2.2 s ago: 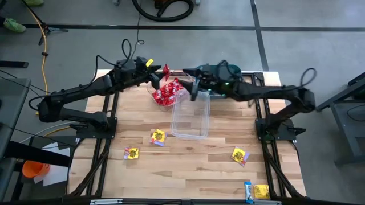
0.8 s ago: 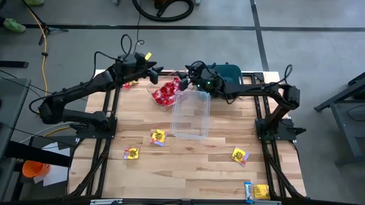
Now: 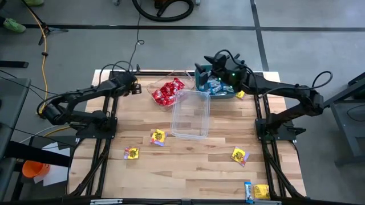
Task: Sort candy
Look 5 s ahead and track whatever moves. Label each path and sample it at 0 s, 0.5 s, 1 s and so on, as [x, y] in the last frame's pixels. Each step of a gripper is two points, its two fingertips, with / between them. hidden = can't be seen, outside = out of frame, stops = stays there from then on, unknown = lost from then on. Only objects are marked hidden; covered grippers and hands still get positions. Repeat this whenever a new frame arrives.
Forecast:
red candy packet: hidden hidden hidden hidden [142, 99] [137, 108] [135, 110] [135, 110] [136, 106] [144, 86] [153, 71]
yellow candy packet: hidden hidden hidden [137, 84] [150, 86] [153, 87] stops
robot's left gripper: [125, 90]/[133, 89] [120, 90]/[127, 87] [124, 90]/[130, 87] [127, 92]/[127, 92] [137, 95]/[137, 95] [131, 75]/[131, 75] [134, 91]/[136, 92] [135, 106]/[142, 109] [134, 109]/[141, 111] [140, 93]/[140, 93] [156, 75]/[156, 75]
robot's right gripper: [195, 64]/[204, 58] [196, 67]/[204, 61] [195, 69]/[203, 63] [194, 71]/[202, 64] [194, 71]/[202, 65] [194, 71]/[202, 65] [194, 72]/[201, 66] [195, 76]/[202, 69] [194, 76]/[202, 70] [194, 76]/[202, 70] [188, 76]/[193, 68]

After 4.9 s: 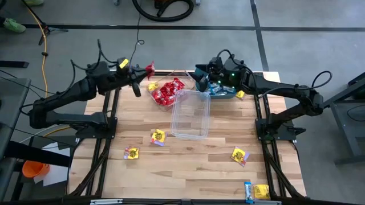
red candy packet: [151, 69] [162, 79] [167, 85] [168, 88] stops
robot's left gripper: [151, 70]/[151, 70] [167, 84]/[167, 84] [165, 78]/[166, 81] [163, 72]/[166, 79] [165, 106]/[166, 112] [166, 116]/[166, 116] [166, 111]/[166, 111] [147, 85]/[147, 85] [143, 83]/[145, 82] [144, 86]/[150, 83] [148, 86]/[153, 82]
robot's right gripper: [190, 74]/[196, 67] [187, 80]/[191, 71] [187, 80]/[191, 71] [191, 80]/[195, 71] [205, 91]/[209, 83] [206, 90]/[211, 81] [206, 89]/[211, 81] [206, 87]/[212, 79] [206, 85]/[212, 77] [204, 86]/[211, 79] [204, 87]/[210, 80]

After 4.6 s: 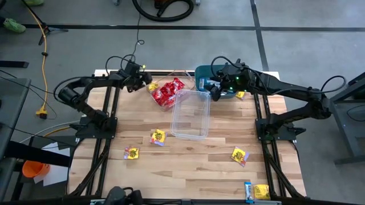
yellow candy packet: [153, 87] [155, 85] [156, 85] [158, 82] [161, 79] [163, 76] [183, 100] [196, 108] [193, 112] [193, 117] [193, 119]
robot's left gripper: [145, 86]/[151, 83] [150, 86]/[155, 82] [149, 90]/[154, 85] [150, 87]/[150, 87] [139, 62]/[139, 62] [156, 71]/[156, 71] [179, 96]/[179, 96] [191, 103]/[191, 103] [193, 106]/[193, 109] [181, 89]/[183, 97] [155, 74]/[159, 80]
robot's right gripper: [204, 86]/[210, 79] [204, 87]/[210, 80] [204, 87]/[210, 80] [204, 87]/[210, 80] [204, 87]/[210, 80] [199, 87]/[203, 80] [191, 98]/[190, 88] [198, 92]/[198, 81] [204, 91]/[203, 80] [205, 89]/[205, 78] [207, 90]/[211, 80]

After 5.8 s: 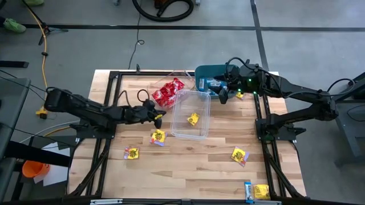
red candy packet: [168, 89] [169, 84] [171, 81] stops
robot's left gripper: [166, 113]/[166, 113] [164, 105]/[164, 105] [162, 98]/[162, 98] [153, 86]/[153, 86] [162, 107]/[162, 107] [172, 115]/[172, 115] [177, 116]/[177, 116] [167, 106]/[167, 106] [150, 86]/[150, 86] [151, 90]/[151, 90] [151, 92]/[151, 92]
robot's right gripper: [209, 87]/[214, 78] [209, 87]/[214, 78] [209, 88]/[214, 80] [216, 112]/[221, 104] [218, 102]/[218, 101] [211, 98]/[211, 98] [207, 96]/[207, 96] [216, 93]/[216, 93] [236, 74]/[236, 74] [240, 69]/[245, 72] [247, 68]/[251, 74]

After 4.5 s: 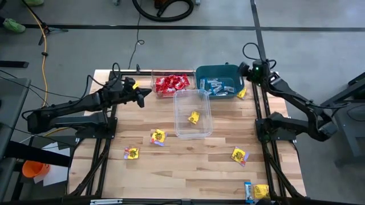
yellow candy packet: [242, 93] [242, 93] [242, 93] [242, 93] [242, 93] [241, 94] [240, 94] [240, 95] [244, 101] [239, 95] [221, 89]
robot's right gripper: [240, 69]/[245, 72] [247, 68]/[251, 74] [260, 84]/[262, 92] [247, 91]/[246, 98] [246, 92]/[246, 99] [243, 93]/[243, 101] [243, 98]/[243, 99] [244, 96]/[244, 96] [249, 101]/[249, 101] [240, 95]/[240, 95] [215, 83]/[215, 83]

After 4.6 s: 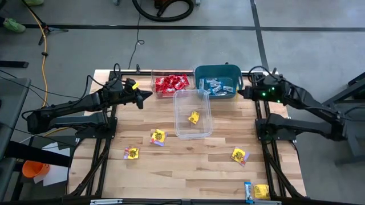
yellow candy packet: [237, 93] [217, 88] [199, 84] [198, 88] [197, 96] [195, 107] [192, 116] [188, 122] stops
robot's left gripper: [152, 93]/[152, 93] [152, 92]/[152, 92] [148, 84]/[148, 84] [161, 87]/[161, 87] [163, 83]/[163, 83] [165, 85]/[165, 85] [166, 86]/[166, 86] [160, 85]/[160, 85] [159, 90]/[159, 90] [161, 92]/[161, 92] [161, 87]/[161, 87]
robot's right gripper: [238, 92]/[238, 92] [210, 82]/[210, 82] [201, 85]/[201, 85] [200, 88]/[200, 88] [199, 97]/[199, 97] [195, 108]/[195, 108] [195, 108]/[195, 108] [192, 114]/[191, 110] [195, 115]/[196, 105] [223, 125]/[224, 115] [244, 146]/[247, 137]

